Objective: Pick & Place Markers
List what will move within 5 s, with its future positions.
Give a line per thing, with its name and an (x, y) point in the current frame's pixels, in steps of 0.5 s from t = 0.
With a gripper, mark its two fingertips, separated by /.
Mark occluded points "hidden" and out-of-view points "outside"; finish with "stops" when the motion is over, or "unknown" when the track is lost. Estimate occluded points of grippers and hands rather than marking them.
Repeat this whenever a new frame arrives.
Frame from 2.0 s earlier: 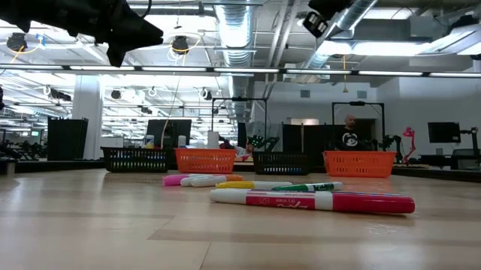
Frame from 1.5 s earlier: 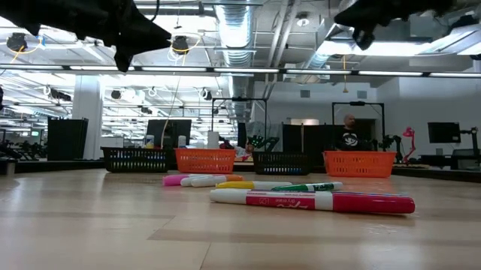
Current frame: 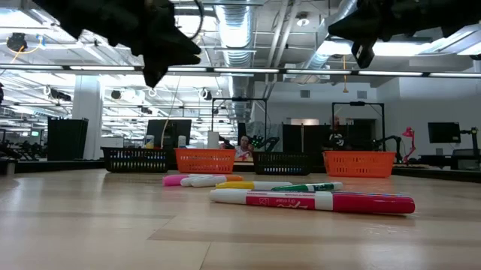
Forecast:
robot's left gripper: (199, 58)/(199, 51) (219, 48)/(220, 41) (243, 77)/(245, 73) (249, 116)/(252, 113) (245, 121)/(258, 107) (243, 115)/(263, 85) (266, 64)/(283, 29) (248, 88)/(270, 62) (235, 149)/(264, 131) (219, 166)/(247, 151) (218, 167)/(247, 153)
robot's right gripper: (328, 32)/(328, 32) (328, 32)/(328, 32) (328, 32)/(328, 32) (328, 32)/(328, 32) (327, 34)/(327, 34) (327, 36)/(327, 36) (328, 37)/(328, 37) (329, 42)/(329, 42) stops

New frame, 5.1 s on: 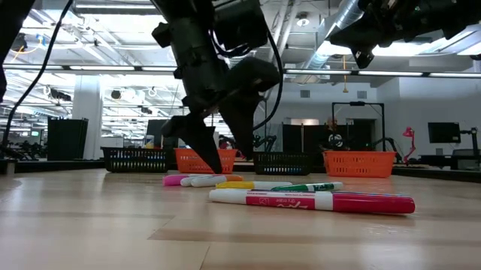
white marker with orange cap: (217, 181) (219, 181) (219, 181) (221, 181) (224, 181) (237, 181) (254, 181) stops
robot's left gripper: (219, 169)/(248, 156) (218, 185)/(247, 174) (219, 185)/(248, 174) (219, 186)/(246, 175) (221, 185)/(236, 180) (238, 181)/(240, 180) (243, 174)/(243, 174) (260, 138)/(268, 131) (255, 160)/(274, 145) (255, 176)/(271, 167) (248, 200)/(259, 199)

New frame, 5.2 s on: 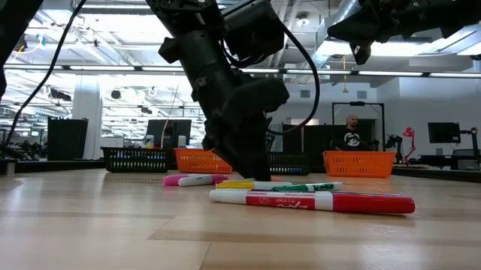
white marker with orange cap: (255, 181) (255, 181) (254, 181) (253, 166) (252, 151) (261, 116) (286, 145) (296, 182) stops
white marker with magenta cap: (203, 180) (203, 180) (203, 180) (196, 180) (190, 179) (186, 179) stops
marker with pink cap: (188, 180) (188, 180) (188, 180) (183, 180) (178, 179) stops
robot's left gripper: (251, 202)/(257, 202) (251, 201)/(254, 202) (252, 199)/(253, 202) (246, 202)/(246, 204) (251, 183)/(252, 183) (266, 114)/(267, 113) outside (254, 15)/(254, 15) (256, 22)/(256, 21) (230, 84)/(230, 83) (184, 49)/(184, 48)
robot's right gripper: (327, 34)/(327, 34) (327, 34)/(327, 34) (327, 34)/(327, 34) (327, 34)/(327, 34) (327, 34)/(327, 34) (327, 34)/(327, 34) (327, 34)/(327, 34) (327, 34)/(327, 34) (328, 35)/(328, 35) (318, 50)/(318, 50) (290, 45)/(290, 45)

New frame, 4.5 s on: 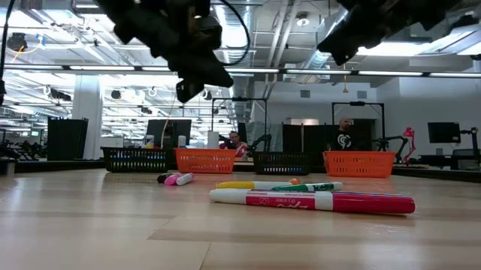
white marker with orange cap: (296, 182) (296, 182) (296, 182) (296, 182) (296, 182) (293, 182) (280, 178) (270, 174) (274, 164) (252, 93) (250, 52)
robot's left gripper: (230, 84)/(230, 83) (184, 49)/(184, 48) (150, 53)/(150, 52) (146, 66)/(145, 61) (147, 68)/(146, 62) (147, 68)/(146, 61) (148, 72)/(147, 66) stops
robot's right gripper: (318, 50)/(318, 50) (290, 45)/(290, 45) (292, 86)/(288, 87) (319, 150)/(296, 149) (309, 174)/(288, 172) (314, 201)/(294, 199) (293, 196)/(290, 195) (272, 177)/(270, 177) (277, 168)/(275, 169) (257, 96)/(256, 98) (251, 7)/(249, 9)

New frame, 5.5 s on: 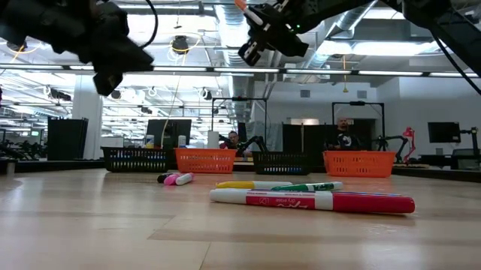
white marker with orange cap: (249, 12) (235, 17) (221, 19) (219, 19) (215, 19) (212, 19) (210, 19) (209, 19) (211, 20) (217, 27) hidden
robot's left gripper: (152, 69)/(151, 63) (176, 27)/(176, 21) (190, 17)/(190, 7) (210, 21)/(213, 5) (215, 17)/(219, 2) (214, 15)/(217, 1) (216, 9)/(217, 3) (216, 8)/(217, 3) (216, 11)/(216, 7) (228, 20)/(230, 16) (268, 51)/(269, 49)
robot's right gripper: (250, 7)/(248, 10) (234, 13)/(232, 16) (220, 17)/(218, 20) (218, 14)/(217, 16) (216, 13)/(214, 16) (214, 14)/(212, 17) (208, 15)/(207, 18) (210, 16)/(208, 21) (232, 17)/(229, 21) (266, 7)/(263, 11) outside

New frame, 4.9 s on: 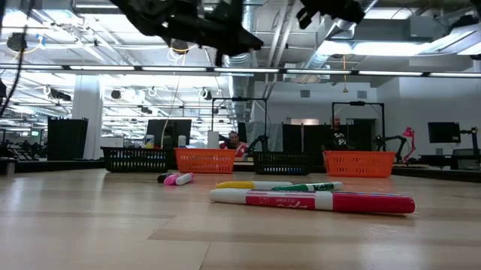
robot's left gripper: (259, 43)/(261, 41) (283, 77)/(285, 76) (296, 115)/(298, 114) (291, 121)/(293, 120) (288, 120)/(289, 120) (271, 28)/(271, 26) outside outside outside (129, 8)/(128, 7) (110, 29)/(109, 29)
robot's right gripper: outside outside outside outside outside outside outside outside outside (267, 75)/(264, 81) (270, 126)/(269, 127)

